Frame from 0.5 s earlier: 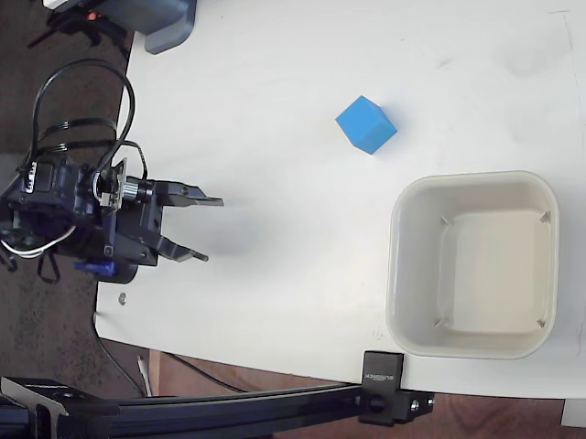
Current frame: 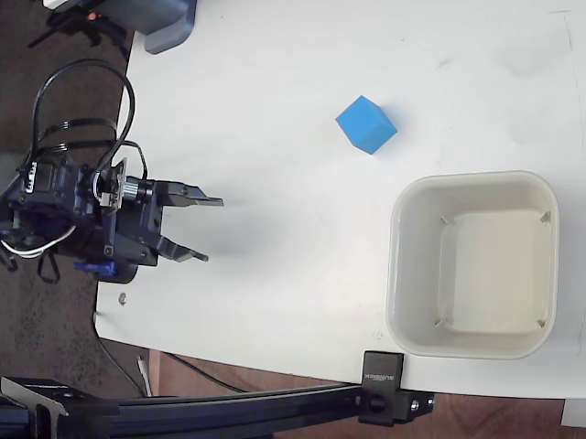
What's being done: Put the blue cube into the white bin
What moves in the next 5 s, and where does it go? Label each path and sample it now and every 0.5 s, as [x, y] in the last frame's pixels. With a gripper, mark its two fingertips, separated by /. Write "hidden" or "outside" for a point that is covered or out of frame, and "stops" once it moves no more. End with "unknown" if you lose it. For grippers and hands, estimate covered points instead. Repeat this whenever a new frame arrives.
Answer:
blue cube: [366, 124] [366, 124] [366, 124] [366, 124] [366, 124] [366, 124] [366, 124] [359, 122] [352, 119] [387, 211] [460, 275]
black robot gripper: [223, 202]/[208, 259] [261, 168]/[259, 222] [299, 135]/[309, 186] [332, 106]/[352, 154] [342, 96]/[363, 145] [351, 92]/[372, 141] [357, 97]/[378, 146] [351, 100]/[373, 142] [344, 102]/[367, 138] [388, 186]/[401, 241] [444, 240]/[444, 312]

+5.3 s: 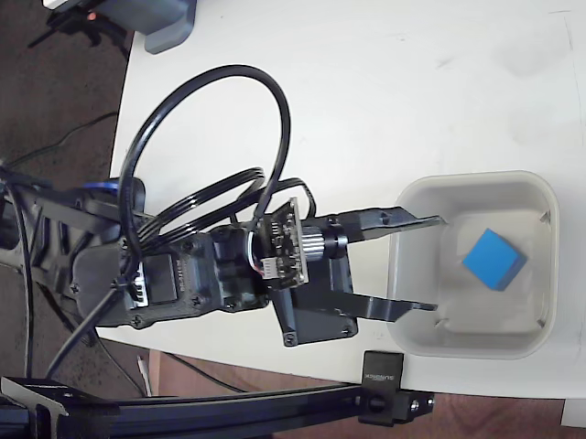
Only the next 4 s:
black robot gripper: [442, 219]/[437, 307] [317, 205]/[307, 277] [218, 194]/[204, 252] [223, 196]/[209, 252] stops

